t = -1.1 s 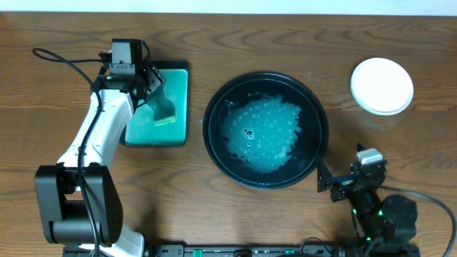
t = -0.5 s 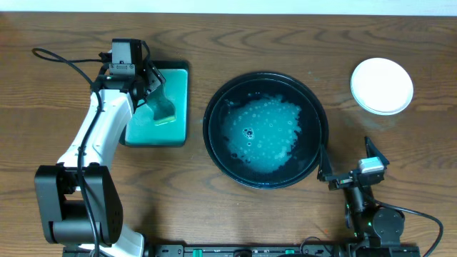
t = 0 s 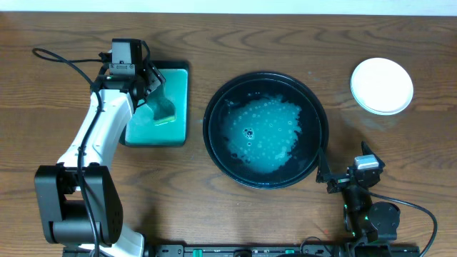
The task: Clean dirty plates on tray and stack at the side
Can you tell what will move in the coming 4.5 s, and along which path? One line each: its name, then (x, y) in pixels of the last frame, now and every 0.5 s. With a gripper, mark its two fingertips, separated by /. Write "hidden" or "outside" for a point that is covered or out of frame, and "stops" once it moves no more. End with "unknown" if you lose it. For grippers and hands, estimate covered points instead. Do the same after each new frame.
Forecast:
robot's left gripper: (132, 91)/(153, 75) (132, 91)/(153, 75) (132, 101)/(154, 85) (128, 116)/(154, 106) (116, 145)/(146, 139) (116, 147)/(146, 143) stops

